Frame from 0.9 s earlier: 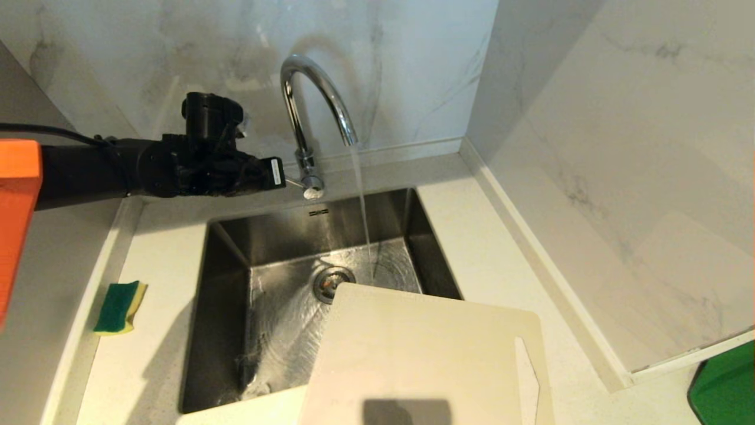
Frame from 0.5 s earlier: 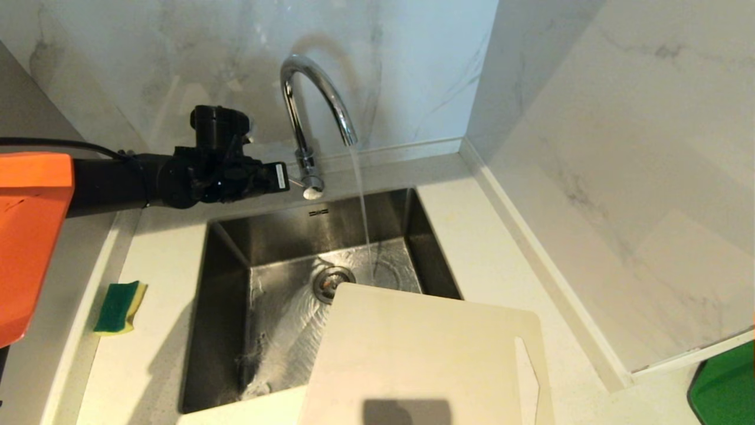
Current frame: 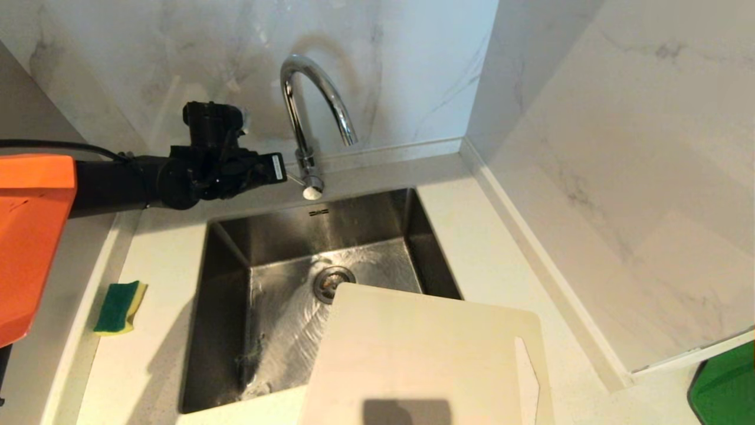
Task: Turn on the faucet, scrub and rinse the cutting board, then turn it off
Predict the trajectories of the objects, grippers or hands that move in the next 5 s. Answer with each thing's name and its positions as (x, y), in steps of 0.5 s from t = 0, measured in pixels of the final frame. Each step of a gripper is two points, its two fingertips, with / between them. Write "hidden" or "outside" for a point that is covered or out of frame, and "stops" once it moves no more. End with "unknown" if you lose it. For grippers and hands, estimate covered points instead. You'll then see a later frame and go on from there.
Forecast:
robot's left gripper: (275, 174)/(276, 174) (264, 175)/(265, 175) (215, 147)/(216, 147) (101, 98)/(102, 98) outside outside outside outside outside outside outside

